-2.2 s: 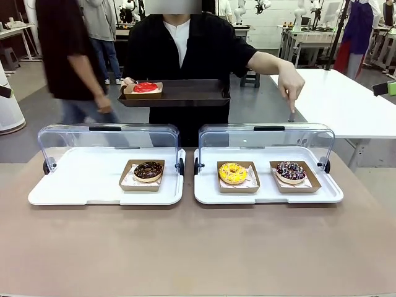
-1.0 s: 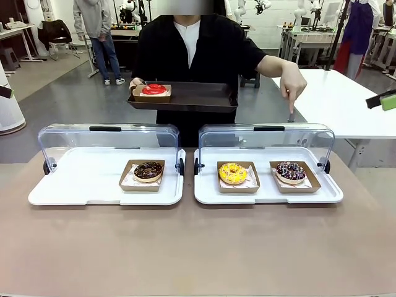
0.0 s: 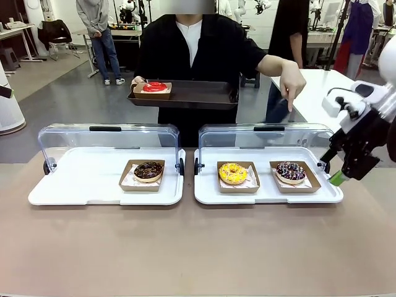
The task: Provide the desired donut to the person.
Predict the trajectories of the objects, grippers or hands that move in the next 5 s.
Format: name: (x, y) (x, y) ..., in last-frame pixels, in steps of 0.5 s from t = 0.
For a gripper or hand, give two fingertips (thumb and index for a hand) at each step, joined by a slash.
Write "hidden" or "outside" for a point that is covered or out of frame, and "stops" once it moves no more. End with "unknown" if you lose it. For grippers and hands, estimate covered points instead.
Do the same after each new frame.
robot's right gripper: (325, 161)/(334, 182) (317, 166)/(324, 188) (317, 164)/(323, 185) (318, 168)/(324, 189) (314, 176)/(320, 197) (308, 174)/(315, 194) (310, 173)/(316, 193) (311, 178)/(315, 191) (312, 182)/(314, 190) (313, 186)/(313, 187) (313, 186)/(313, 187)

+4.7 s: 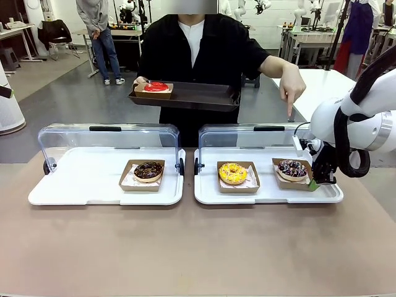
sprinkled chocolate donut in cardboard box: (294, 174) (293, 174) (299, 169) (309, 163) (311, 112) (303, 103) (304, 98) (304, 98) (304, 98) (290, 100) (249, 96)
red glazed donut in cardboard box: (154, 90) (153, 92) (152, 93) (151, 93) (155, 95) (150, 100) (147, 114) (151, 118) (152, 116) stops
dark serving tray with handles: (184, 97) (183, 97) (182, 98) (181, 98) (185, 100) (185, 103) (188, 116) (192, 119) (192, 118) stops
hand on the left: (145, 83)/(136, 89) (144, 84)/(134, 90) (143, 84)/(133, 91) (142, 85)/(132, 92) (146, 87)/(136, 93) (137, 88)/(128, 95) (133, 100)/(121, 105) stops
hand on the right: (283, 100)/(289, 117) (283, 100)/(289, 118) (283, 99)/(289, 115) (272, 80)/(278, 85) (239, 90)/(243, 101) (238, 91)/(243, 103) (244, 103)/(252, 111) (248, 106)/(256, 113) (249, 105)/(257, 112) stops
robot's right gripper: (313, 186)/(313, 187) (313, 185)/(313, 185) (323, 174)/(323, 174) (342, 163)/(342, 163) (344, 111)/(344, 111) (333, 102)/(334, 102) (336, 98)/(336, 98) (336, 98)/(336, 98) (336, 98)/(336, 98) (323, 101)/(323, 101) (265, 95)/(265, 95)

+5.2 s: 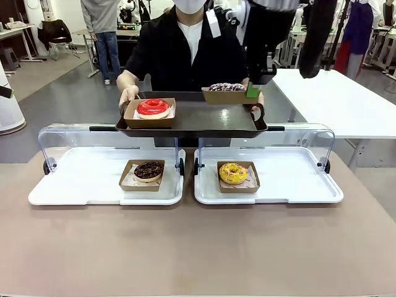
sprinkled chocolate donut in cardboard box: (230, 94) (230, 102) (232, 108) (231, 111) (231, 111) (231, 112) (231, 112) (230, 113) (229, 115) stops
hand on the left: (132, 99)/(122, 105) (131, 98)/(121, 105) (131, 98)/(121, 105) (130, 99)/(120, 105) (131, 98)/(121, 105) (131, 98)/(121, 104) (131, 98)/(122, 104) (131, 98)/(121, 104) (128, 101)/(118, 107) stops
hand on the right: (250, 101)/(257, 110) (249, 101)/(256, 109) (249, 100)/(256, 108) (248, 101)/(255, 109) (248, 100)/(256, 108) (249, 100)/(256, 108) (249, 100)/(256, 108) (248, 100)/(256, 107) (244, 100)/(253, 106) stops
robot's right gripper: (251, 95)/(252, 95) (249, 103)/(249, 103) (250, 112)/(251, 113) (249, 117)/(249, 117) (249, 113)/(249, 115) (246, 111)/(248, 117) (245, 104)/(251, 118) (250, 103)/(258, 118) (274, 75)/(287, 90) (289, 68)/(303, 83) (285, 68)/(300, 84)

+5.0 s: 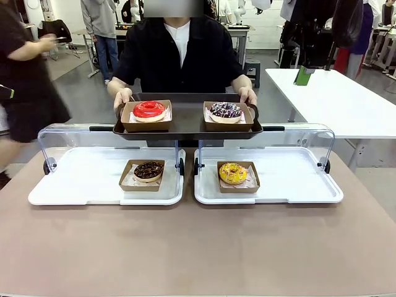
sprinkled chocolate donut in cardboard box: (228, 116) (238, 102) (271, 87) (301, 79) (312, 77) (321, 86) (328, 94) (330, 97) stops
red glazed donut in cardboard box: (147, 115) (166, 101) (214, 92) (271, 89) (313, 90) (332, 101) (347, 110) (349, 112) stops
dark serving tray with handles: (187, 116) (202, 103) (243, 92) (285, 87) (309, 86) (323, 96) (334, 104) (336, 106) stops
hand on the left: (126, 101)/(116, 108) (144, 91)/(137, 98) (189, 87)/(190, 95) (247, 89)/(250, 95) (296, 93)/(298, 98) (322, 107)/(324, 114) (342, 118)/(345, 126) stops
hand on the right: (243, 101)/(252, 107) (249, 90)/(256, 95) (269, 76)/(276, 79) (284, 71)/(292, 73) (290, 71)/(296, 72) (298, 82)/(303, 83) (304, 91)/(308, 91) (306, 92)/(310, 93) stops
robot's right gripper: (285, 68)/(300, 84) (285, 68)/(300, 84) (318, 43)/(327, 51) (358, 78)/(371, 86) (360, 79)/(372, 89) (359, 78)/(377, 89) (363, 94)/(381, 104) stops

